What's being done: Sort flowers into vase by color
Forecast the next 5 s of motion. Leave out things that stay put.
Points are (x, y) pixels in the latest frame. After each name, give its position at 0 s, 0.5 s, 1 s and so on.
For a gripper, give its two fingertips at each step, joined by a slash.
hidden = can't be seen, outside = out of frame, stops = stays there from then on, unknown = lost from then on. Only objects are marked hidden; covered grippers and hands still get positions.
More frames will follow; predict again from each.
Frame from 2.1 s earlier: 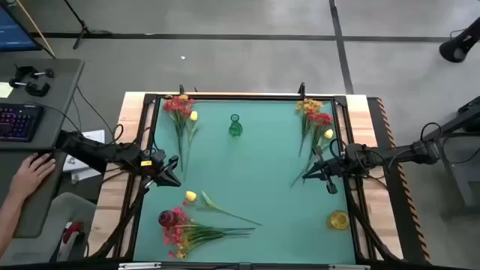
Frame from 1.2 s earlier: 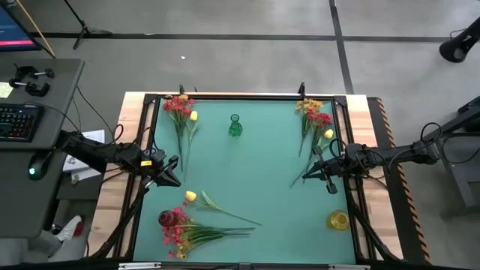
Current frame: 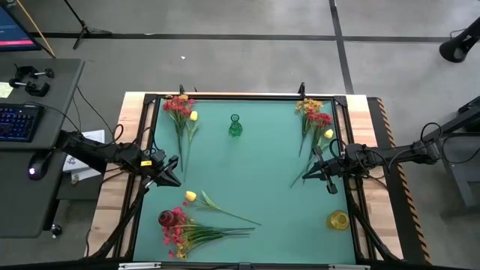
robot's right gripper: (302, 178)/(302, 178) (302, 178)/(302, 178) (302, 178)/(302, 178) (302, 178)/(302, 178) (302, 178)/(302, 178) (302, 178)/(302, 178) (345, 163)/(345, 163) (300, 134)/(300, 134) (296, 121)/(296, 121) (305, 123)/(307, 122) (298, 136)/(308, 134)

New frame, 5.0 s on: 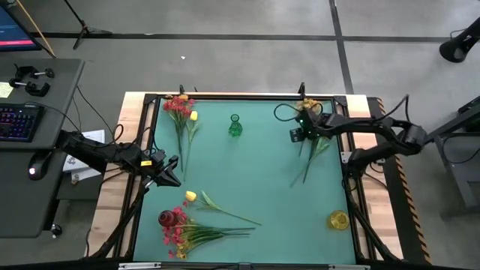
orange flower bunch: (307, 119) (306, 118) (299, 115) (272, 108) (252, 102) (237, 96) (225, 92) (225, 92) (225, 93) (223, 97) (220, 100)
robot's right gripper: (298, 136)/(308, 134) (298, 130)/(306, 129) (301, 129)/(304, 129) (275, 123)/(275, 123) (256, 115)/(256, 115) (229, 104)/(229, 104) (225, 98)/(225, 98) (225, 99)/(225, 99) (230, 105)/(230, 105) (227, 108)/(228, 107) (225, 112)/(226, 111)

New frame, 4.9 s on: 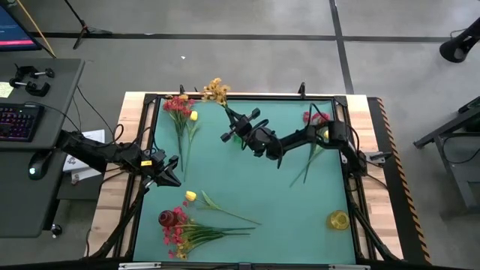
orange flower bunch: (221, 100) (220, 105) (228, 116) (231, 117) (231, 117) (231, 116) (231, 114) (232, 112) (234, 108) stops
robot's right gripper: (226, 110)/(227, 110) (224, 113)/(226, 112) (223, 120)/(231, 113) (228, 124)/(235, 116) (243, 132)/(249, 123) (247, 147)/(247, 146) (240, 147)/(240, 147) (237, 138)/(237, 138) (240, 131)/(240, 131) (251, 155)/(251, 155) (232, 195)/(232, 195)

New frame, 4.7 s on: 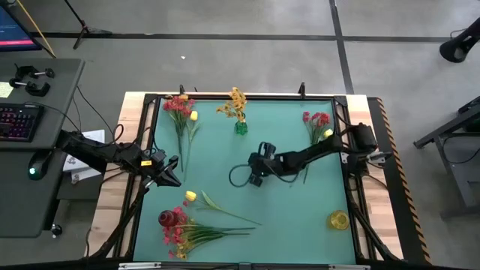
orange flower bunch: (201, 240) (201, 240) (201, 240) (201, 240) (201, 240) (201, 240) (203, 240) (205, 239) (219, 233) (225, 225) (229, 208)
red flower bunch: (197, 227) (197, 227) (197, 227) (197, 227) (197, 227) (197, 227) (198, 227) (199, 227) (203, 223) (206, 218) (207, 217)
robot's right gripper: (250, 163)/(250, 163) (229, 212)/(228, 210) (225, 242)/(221, 230) (222, 245)/(220, 235) (221, 243)/(220, 233) (225, 240)/(224, 230) (228, 234)/(226, 226) (229, 229)/(229, 229) (245, 223)/(245, 223) (254, 219)/(254, 219) (258, 200)/(258, 200)

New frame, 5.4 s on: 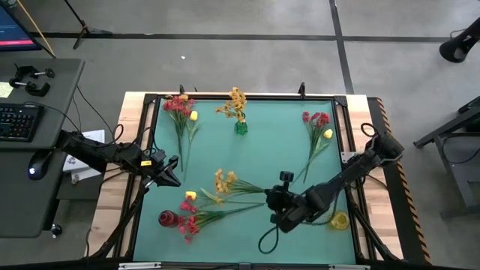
orange flower bunch: (237, 187) (232, 148) (211, 114) (226, 109) (241, 105) (236, 132) (234, 142) (231, 146) (214, 149) (195, 152) (194, 157)
robot's left gripper: (180, 185)/(180, 186) (180, 185)/(180, 186) (180, 185)/(180, 186) (180, 185)/(180, 186) (180, 185)/(180, 186) (180, 185)/(180, 186) (183, 179)/(183, 179) (181, 134)/(181, 134) (186, 146)/(186, 146) (209, 157)/(209, 161) (219, 158)/(219, 168)
robot's right gripper: (264, 190)/(264, 190) (242, 156)/(242, 156) (223, 126)/(223, 126) (229, 126)/(229, 126) (250, 121)/(250, 121) (245, 139)/(245, 139) (243, 146)/(243, 146) (242, 148)/(242, 148) (239, 148)/(239, 148) (220, 152)/(220, 152) (220, 158)/(220, 158)

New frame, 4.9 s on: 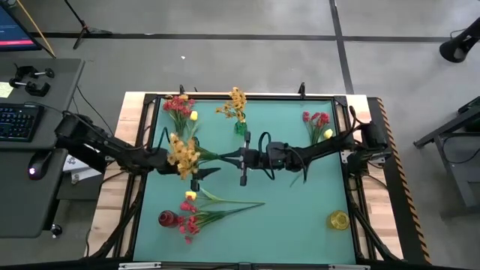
orange flower bunch: (194, 156) (195, 162) (195, 163) (195, 164) (197, 157) (202, 142) (209, 126) (213, 122) (214, 120) stops
robot's left gripper: (220, 158)/(220, 168) (214, 159)/(214, 171) (220, 160)/(220, 172) (222, 163)/(222, 170) (222, 159)/(222, 160) (225, 133)/(225, 133) (228, 117)/(228, 118) (231, 115)/(231, 115) stops
robot's right gripper: (220, 157)/(220, 157) (220, 158)/(220, 158) (219, 163)/(219, 163) (219, 163)/(219, 163) (224, 159)/(226, 150) (247, 159)/(253, 144) (257, 157)/(266, 143) (257, 157)/(265, 143) (256, 159)/(264, 145) stops

